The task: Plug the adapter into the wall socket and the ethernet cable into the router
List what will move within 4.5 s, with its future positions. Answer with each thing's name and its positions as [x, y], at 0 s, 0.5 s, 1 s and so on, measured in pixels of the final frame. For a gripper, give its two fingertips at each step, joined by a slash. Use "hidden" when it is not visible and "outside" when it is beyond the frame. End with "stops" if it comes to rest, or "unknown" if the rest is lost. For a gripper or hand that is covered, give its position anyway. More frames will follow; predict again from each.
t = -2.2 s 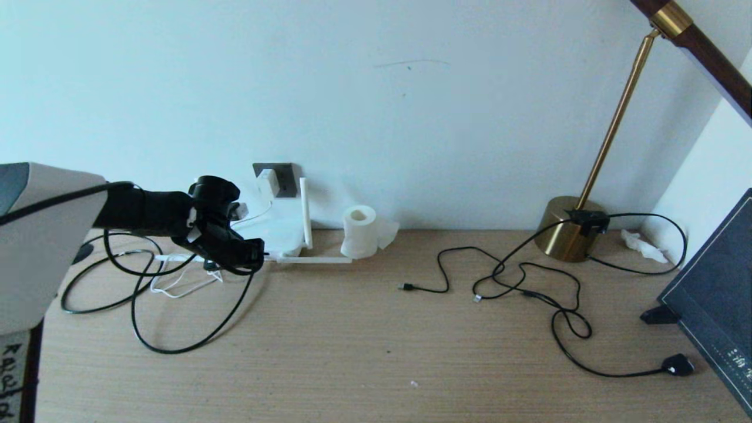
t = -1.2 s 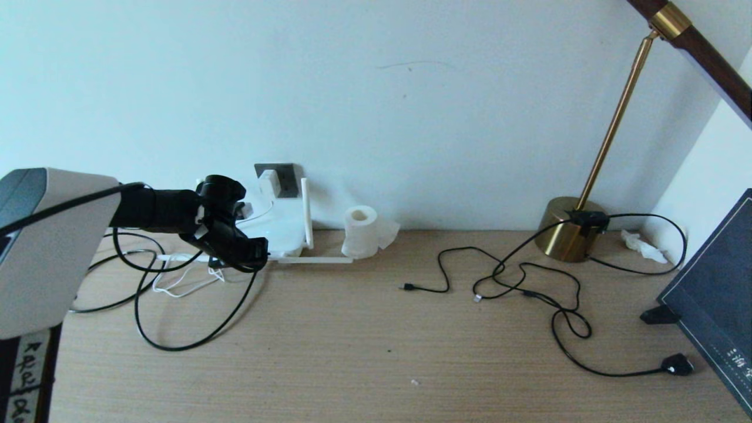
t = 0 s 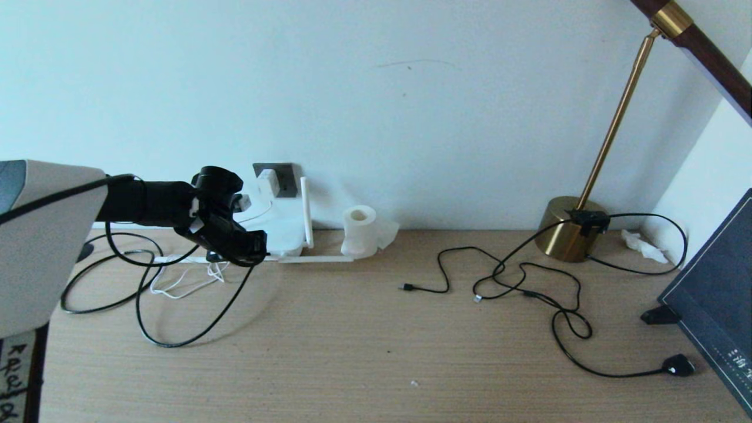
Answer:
black ethernet cable: [150, 291] [150, 294] [150, 294] [150, 293] [150, 292] [150, 289] [146, 283] [145, 279] [147, 292] [134, 328]
robot's left gripper: [260, 255]/[262, 255] [260, 260]/[262, 260] [260, 260]/[262, 260] [259, 259]/[262, 259] [259, 256]/[261, 256] [259, 252]/[261, 252] [260, 251]/[262, 251] [259, 250]/[262, 249] [257, 257]/[259, 257] [233, 296]/[236, 296]

